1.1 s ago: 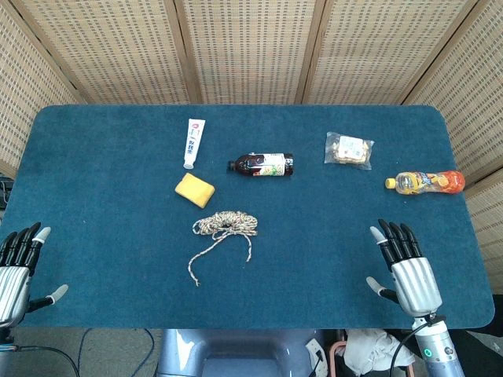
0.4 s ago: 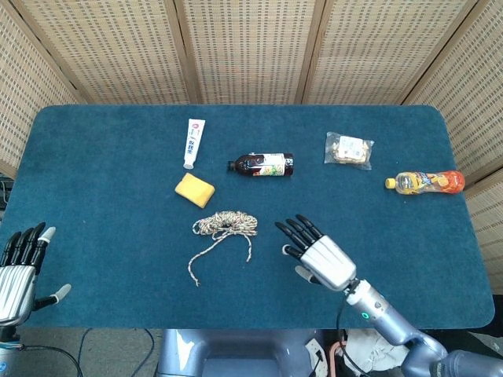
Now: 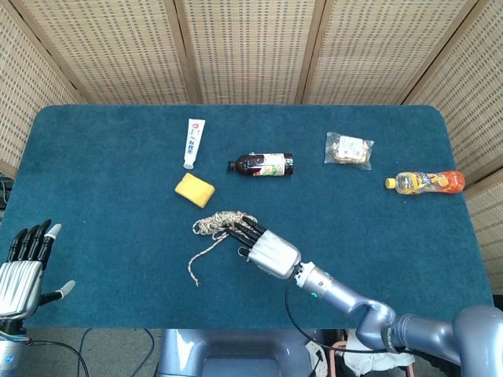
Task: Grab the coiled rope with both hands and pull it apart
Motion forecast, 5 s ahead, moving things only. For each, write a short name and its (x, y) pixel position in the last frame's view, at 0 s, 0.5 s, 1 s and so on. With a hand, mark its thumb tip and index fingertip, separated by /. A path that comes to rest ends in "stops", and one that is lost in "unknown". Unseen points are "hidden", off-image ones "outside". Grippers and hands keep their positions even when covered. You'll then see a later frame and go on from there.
left robot hand: (74, 282)/(60, 225) (76, 283)/(64, 226) (79, 283)/(68, 226) (79, 283)/(69, 226) (80, 283)/(70, 226) (79, 283)/(70, 226) (80, 283)/(71, 227) (83, 283)/(75, 226) (125, 276)/(134, 238) (166, 270)/(185, 253) (186, 270)/(199, 263)
right robot hand: (248, 260)/(240, 252) (243, 256)/(235, 251) (244, 258)/(237, 253) (245, 258)/(239, 254) (245, 257)/(240, 253) (244, 256)/(240, 253) (243, 254)/(238, 251) (243, 254)/(238, 251) (245, 247)/(241, 243) stops

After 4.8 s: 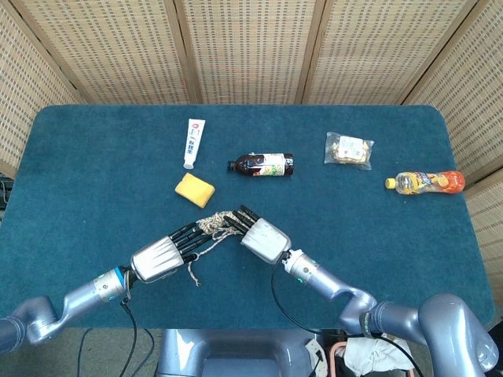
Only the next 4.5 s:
left robot hand: (181, 267)/(196, 258) (194, 276)/(204, 272) (197, 281)/(204, 277) (197, 282)/(204, 277) (197, 282)/(204, 277) (188, 271)/(194, 267) (140, 239)/(144, 232) (102, 214)/(105, 206) (82, 211)/(85, 196) (84, 224)/(90, 177)
right robot hand: (247, 243)/(243, 240) (247, 243)/(243, 240) (248, 243)/(244, 240) (249, 244)/(245, 242) (249, 244)/(245, 242) (252, 240)/(248, 238) (263, 235)/(259, 232) (283, 221)/(280, 215) (310, 221)/(304, 210) (313, 224)/(304, 211)

